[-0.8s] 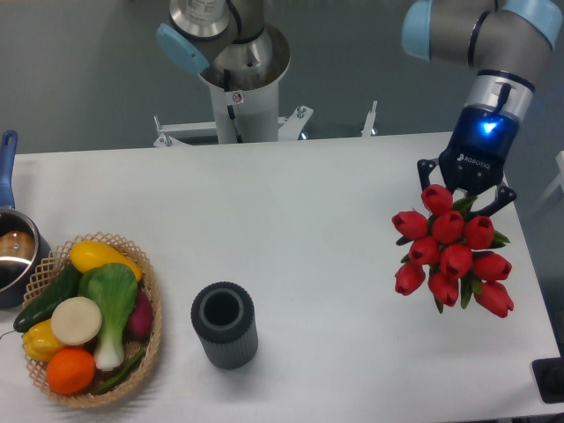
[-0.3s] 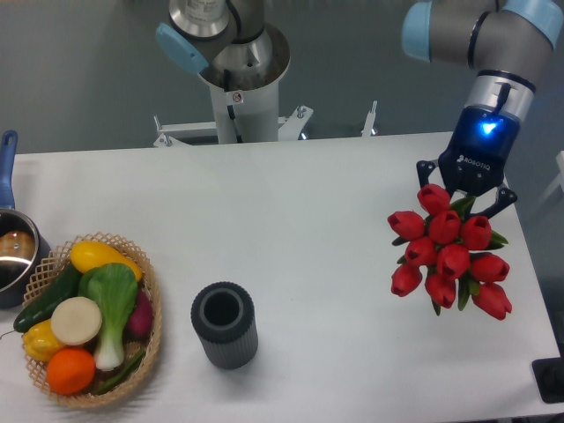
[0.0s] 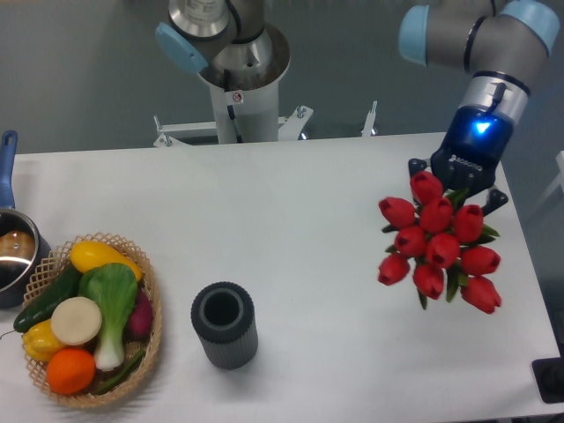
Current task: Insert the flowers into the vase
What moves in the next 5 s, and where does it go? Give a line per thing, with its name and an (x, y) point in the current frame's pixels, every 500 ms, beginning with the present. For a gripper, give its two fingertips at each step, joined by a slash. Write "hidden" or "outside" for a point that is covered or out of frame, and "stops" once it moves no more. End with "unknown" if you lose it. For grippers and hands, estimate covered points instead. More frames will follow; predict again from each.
red tulip bouquet: (440, 244) (361, 236) (277, 227) (224, 211) (208, 221) (192, 231) (176, 241) (194, 260) (203, 271) (204, 275) (205, 280)
gripper: (438, 248)/(421, 240) (367, 261)/(351, 250) (288, 274)/(275, 261) (244, 267)/(232, 254) (204, 273)/(194, 258) (195, 281)/(185, 266) (197, 289)/(188, 273) (214, 308)/(205, 293) (220, 310)/(211, 296) (220, 313)/(211, 299) (220, 315)/(211, 301)

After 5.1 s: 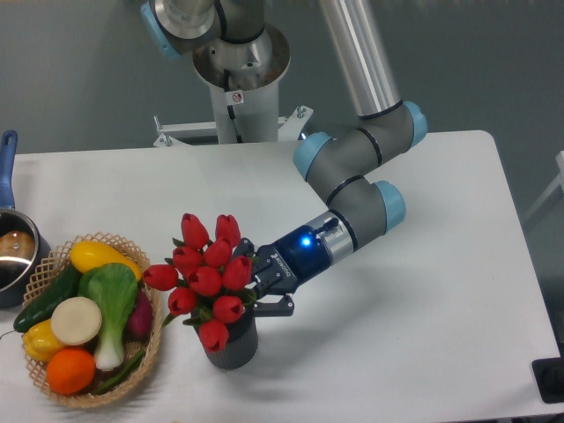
red tulip bouquet: (205, 280) (210, 284) (208, 282) (207, 280) (206, 279) (209, 276) (211, 275) (212, 285) (212, 297) (212, 305) (211, 305)
gripper: (220, 316)/(211, 301) (223, 317)/(214, 303) (225, 320)/(216, 306) (227, 321)/(216, 305) (228, 321)/(216, 303) (227, 318)/(216, 301) (228, 317)/(216, 299) (234, 320)/(216, 294) (239, 321)/(214, 285) (265, 319)/(231, 275) (336, 276)/(292, 242)

